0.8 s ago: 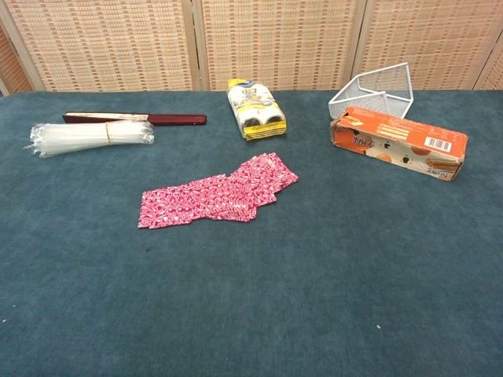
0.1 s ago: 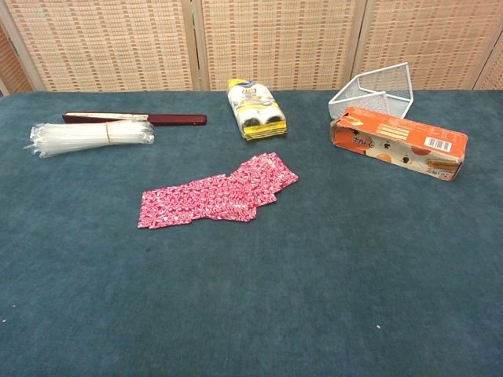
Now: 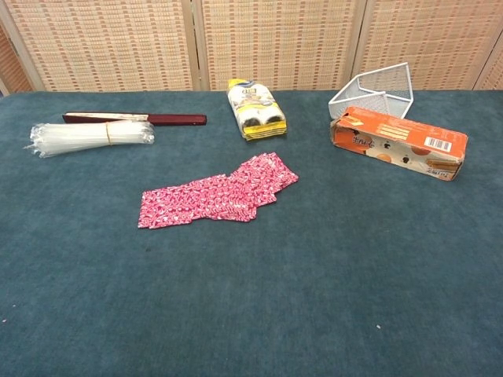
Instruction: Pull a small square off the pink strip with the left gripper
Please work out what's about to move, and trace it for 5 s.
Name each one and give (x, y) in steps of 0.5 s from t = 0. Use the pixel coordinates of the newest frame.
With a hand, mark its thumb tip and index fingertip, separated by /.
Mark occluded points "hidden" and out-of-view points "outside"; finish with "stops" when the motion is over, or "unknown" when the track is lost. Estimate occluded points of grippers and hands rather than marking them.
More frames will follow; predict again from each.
pink patterned card: (158, 208) (158, 208) (158, 208) (158, 208) (158, 208) (141, 209) (93, 215) (15, 258) stops
left robot hand: outside (69, 194)/(122, 177) (87, 197)/(138, 181) (106, 208)/(155, 194) (111, 219)/(159, 205) (93, 224)/(142, 208) (43, 228)/(94, 215) (0, 208)/(23, 229) (79, 200)/(121, 200) (104, 207)/(143, 207) (119, 212)/(157, 213)

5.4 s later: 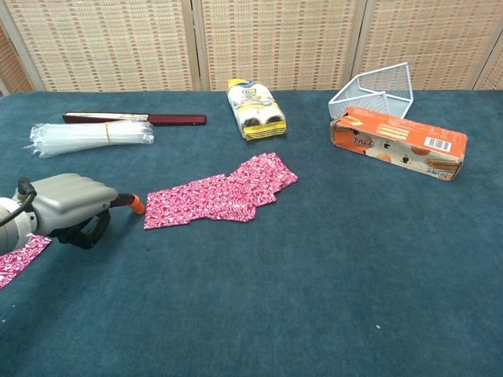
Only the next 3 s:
pink patterned card: (163, 209) (162, 209) (162, 209) (160, 208) (151, 204) (115, 198) (79, 193)
left robot hand: (103, 212)/(142, 213) (88, 207)/(131, 208) (112, 208)/(156, 214) (125, 217)/(173, 216) (112, 224)/(163, 211) (78, 212)/(126, 205) (46, 200)/(88, 200)

